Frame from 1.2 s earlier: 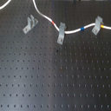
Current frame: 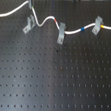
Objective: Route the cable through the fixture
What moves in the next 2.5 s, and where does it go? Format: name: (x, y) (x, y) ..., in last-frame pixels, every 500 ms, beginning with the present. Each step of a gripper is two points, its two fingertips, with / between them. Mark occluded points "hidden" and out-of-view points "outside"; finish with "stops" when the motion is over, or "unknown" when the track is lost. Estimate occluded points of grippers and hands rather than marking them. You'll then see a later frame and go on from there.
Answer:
robot gripper: (31, 9)/(33, 8) (30, 9)/(32, 8) (29, 9)/(32, 8) (29, 9)/(31, 8) (28, 8)/(30, 8) (28, 9)/(31, 9)

